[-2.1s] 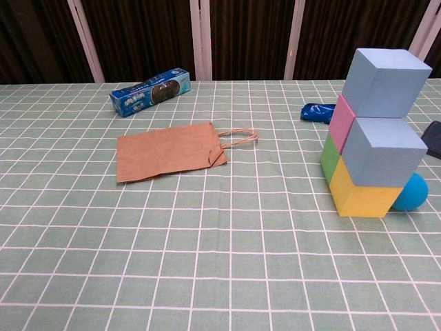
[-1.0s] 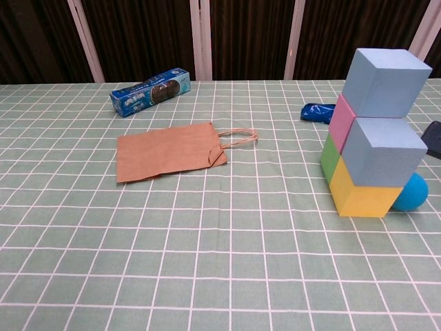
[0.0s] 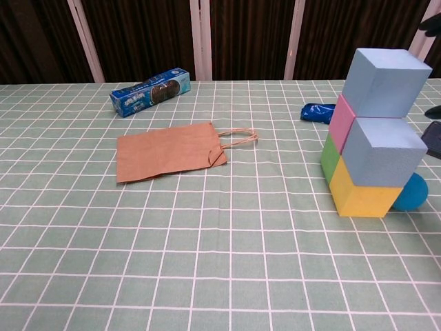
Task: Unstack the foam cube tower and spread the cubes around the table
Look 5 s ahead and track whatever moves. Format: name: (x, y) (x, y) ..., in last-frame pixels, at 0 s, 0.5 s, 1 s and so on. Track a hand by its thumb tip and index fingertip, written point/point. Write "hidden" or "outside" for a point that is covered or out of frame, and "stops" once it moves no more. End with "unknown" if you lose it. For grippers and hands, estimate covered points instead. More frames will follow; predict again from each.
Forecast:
light blue foam cube: (383, 81) (383, 81) (383, 81) (383, 81) (385, 82) (382, 61) (346, 49) (258, 90) (268, 171) (337, 212) (345, 219)
robot hand: (426, 114)/(420, 27) (394, 95)/(371, 17) (369, 97)/(336, 27) (367, 94)/(335, 25) (378, 99)/(344, 31) (370, 75)/(347, 22) (331, 61)/(318, 10) (244, 105)/(229, 34) (240, 123)/(223, 50) (303, 88)/(281, 12) (400, 70)/(398, 0)

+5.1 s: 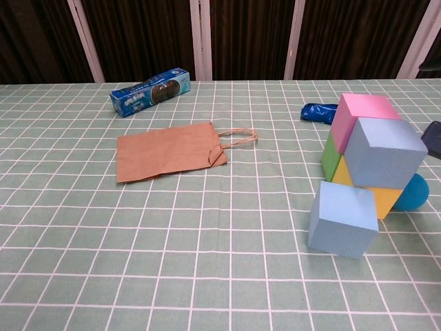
light blue foam cube: (342, 219) (342, 219) (342, 219) (342, 219) (339, 218) (338, 219) (337, 220) (336, 221) (335, 222) (335, 226) (335, 226)
light blue foam cube: (383, 152) (383, 152) (383, 152) (379, 151) (359, 148) (353, 148) (345, 148) (303, 162) (271, 181) stops
pink foam cube: (365, 123) (365, 123) (365, 123) (363, 123) (354, 119) (353, 119) (356, 121) (356, 122) (357, 122) (359, 123) (334, 102)
yellow foam cube: (365, 187) (365, 187) (365, 187) (364, 186) (358, 183) (357, 183) (355, 181) (337, 179) (319, 184) stops
robot hand: (420, 68)/(424, 0) (440, 99)/(411, 36) (409, 121)/(374, 65) (414, 132)/(374, 78) (388, 135)/(348, 86) (379, 130)/(343, 75) (371, 128)/(335, 71) (351, 140)/(316, 83) (343, 137)/(314, 80) (342, 132)/(316, 75) (317, 112)/(298, 55)

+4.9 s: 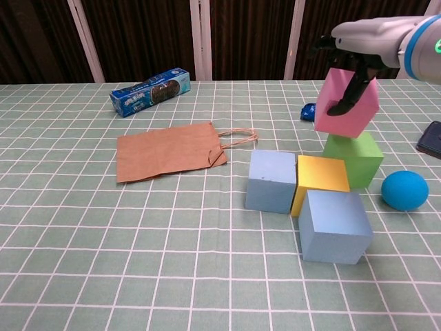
light blue foam cube: (271, 181) (271, 181) (271, 181) (271, 181) (271, 181) (271, 181) (270, 183) (256, 178) (215, 182) (172, 191) (137, 193)
pink foam cube: (347, 103) (284, 99) (241, 127) stops
robot hand: (329, 113)/(308, 56) (266, 108)/(258, 51) (232, 126)/(231, 61) (237, 128)/(236, 52) (271, 173)/(257, 90) (271, 193)/(261, 115) (268, 203)/(260, 129) (250, 192)/(250, 119) (208, 197)/(212, 121) (168, 197)/(177, 116) (141, 183)/(156, 100)

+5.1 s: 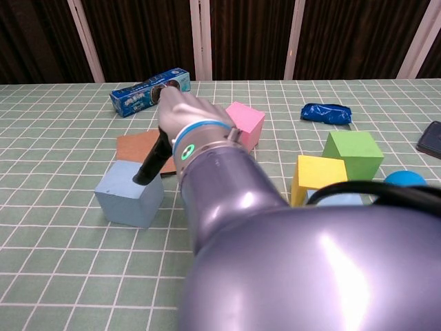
light blue foam cube: (335, 226) (335, 226) (335, 226) (335, 226) (336, 226) (338, 227) (339, 229) (334, 229) (325, 230) (326, 231) (329, 232)
yellow foam cube: (320, 186) (320, 186) (320, 186) (321, 185) (326, 181) (336, 180) (340, 183) (328, 186) (307, 188) (304, 187) (310, 187)
robot hand: (135, 180)/(152, 97) (238, 162)/(241, 80) (342, 191)/(324, 106) (354, 230)/(327, 143) (357, 236)/(330, 151) (376, 241)/(345, 154) (391, 255)/(354, 164) (365, 257)/(335, 168) (328, 256)/(304, 167) (322, 253)/(300, 163) (333, 254)/(308, 165)

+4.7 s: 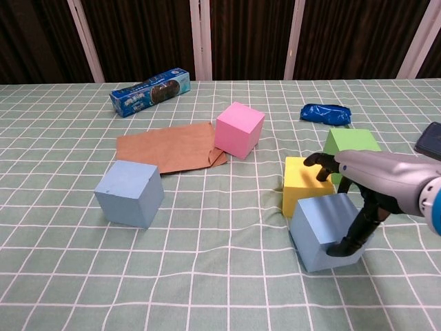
light blue foam cube: (329, 232) (329, 232) (316, 234) (311, 234) (311, 234) (311, 225) (310, 196) (284, 134) (257, 77) (291, 59) (289, 86)
yellow foam cube: (309, 187) (310, 187) (298, 188) (290, 186) (285, 186) (285, 182) (285, 171) (278, 175) (275, 178) stops
robot hand: (328, 252)/(305, 163) (336, 256)/(310, 166) (321, 263)/(292, 172) (309, 262)/(278, 170) (301, 265)/(271, 173) (293, 244)/(273, 179) (290, 205)/(276, 150) (261, 136)/(256, 85) (233, 75)/(238, 30) (270, 59)/(277, 16) (299, 71)/(311, 12)

